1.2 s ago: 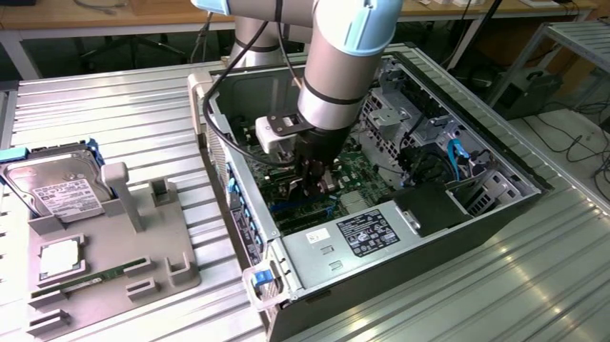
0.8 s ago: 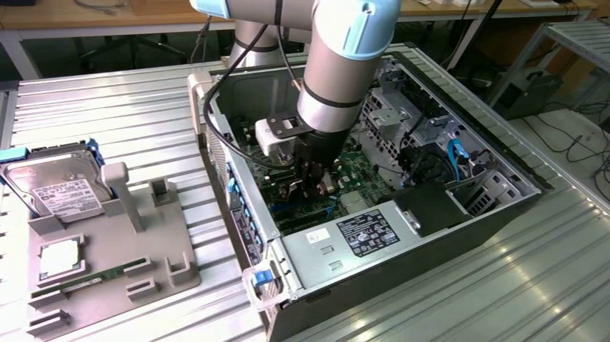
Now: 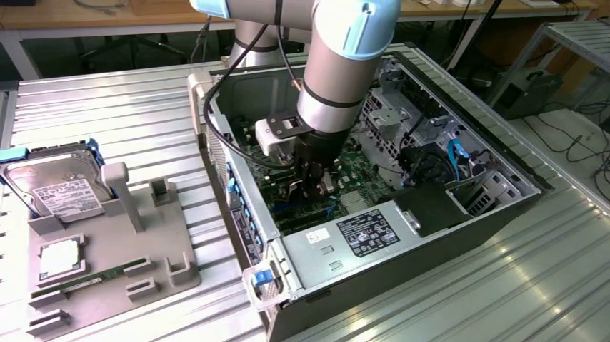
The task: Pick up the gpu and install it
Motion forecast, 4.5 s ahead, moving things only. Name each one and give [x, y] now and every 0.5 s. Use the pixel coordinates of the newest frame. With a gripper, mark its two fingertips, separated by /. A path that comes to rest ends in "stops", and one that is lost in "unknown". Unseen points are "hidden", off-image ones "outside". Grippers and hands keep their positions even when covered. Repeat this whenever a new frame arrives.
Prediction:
gripper: [298, 190]/[302, 198] [298, 191]/[302, 199] [298, 193]/[302, 201] [297, 193]/[301, 201] [297, 193]/[301, 201] [297, 193]/[301, 201] [297, 191]/[303, 202] [298, 184]/[305, 196] [301, 176]/[307, 188] [303, 167]/[310, 179]

